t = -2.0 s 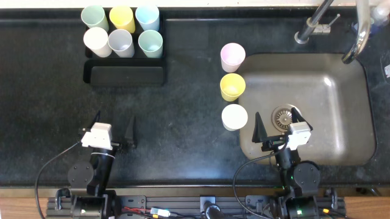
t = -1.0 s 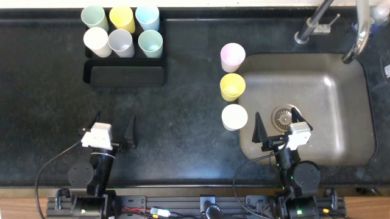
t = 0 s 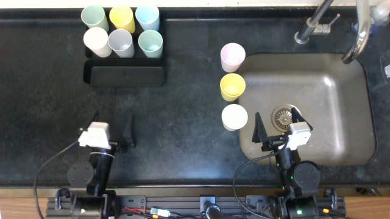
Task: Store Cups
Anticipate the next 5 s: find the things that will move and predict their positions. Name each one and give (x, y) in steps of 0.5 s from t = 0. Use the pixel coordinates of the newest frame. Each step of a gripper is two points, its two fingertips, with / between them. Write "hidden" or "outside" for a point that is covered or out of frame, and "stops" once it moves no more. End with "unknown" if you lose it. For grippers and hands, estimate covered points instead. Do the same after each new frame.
pink cup: (233, 58) (233, 58) (233, 58) (231, 56) (230, 54) (219, 53) (170, 53) (122, 54) (84, 55) (88, 59) (92, 64)
robot's left gripper: (98, 109)/(131, 113) (103, 33)/(143, 35) (198, 18)/(232, 19) (207, 43)/(237, 42) (205, 57)/(231, 54) (219, 52)/(220, 52) (148, 10)/(148, 9) (82, 61)/(82, 60) (75, 63)/(75, 62) (80, 65)/(80, 65) (83, 70)/(84, 69)

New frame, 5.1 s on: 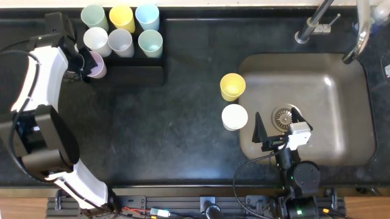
yellow cup: (232, 87) (232, 87) (232, 87) (232, 87) (232, 87) (232, 84) (207, 69) (116, 54) (113, 63) (117, 65) (118, 67)
robot's left gripper: (83, 70)/(84, 69) (81, 71)/(86, 68) (86, 26)/(118, 15) (193, 82)/(224, 77) (213, 87)/(240, 84) (221, 89)/(230, 88) (204, 56)/(204, 56) (110, 70)/(110, 70) (112, 74)/(112, 73) (118, 74)/(118, 73) (120, 76)/(120, 74)

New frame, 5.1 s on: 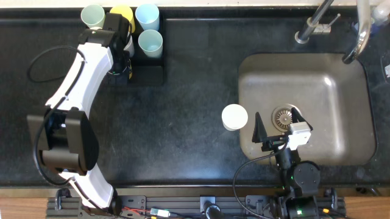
robot's left gripper: (120, 78)/(120, 72) (101, 66)/(101, 49) (49, 18)/(92, 12) (75, 99)/(114, 101) (99, 109)/(132, 113) stops
robot's right gripper: (260, 113)/(294, 109) (260, 113)/(294, 109) (260, 113)/(294, 109) (260, 113)/(294, 109) (260, 113)/(294, 109) (260, 113)/(294, 109) (260, 113)/(294, 109) (267, 103)/(306, 98) (242, 113)/(272, 109) (241, 117)/(266, 112) (246, 117)/(247, 117)

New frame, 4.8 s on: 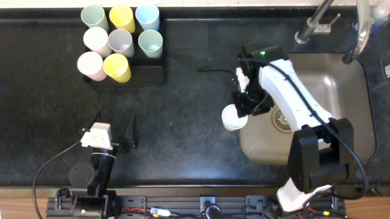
white cup: (235, 117) (230, 101) (202, 89) (168, 77) (149, 70) (151, 72) (152, 68) (151, 68) (149, 68) (147, 69) (145, 68)
robot's right gripper: (243, 118)/(255, 114) (244, 112)/(245, 112) (183, 47)/(184, 47) (165, 70)/(165, 70) (163, 71)/(163, 71) (165, 73)/(165, 73) (166, 69)/(167, 69) (169, 66)/(170, 66) (166, 68)/(174, 67) (160, 68)/(178, 65) (193, 34)/(228, 26)

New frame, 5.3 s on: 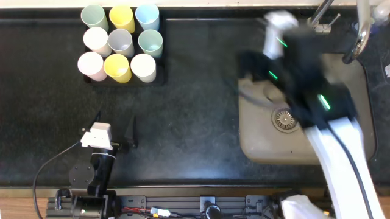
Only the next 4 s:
robot's right gripper: (242, 56)/(279, 50) (270, 103)/(308, 100) (265, 111)/(304, 105) (259, 114)/(294, 108) stops

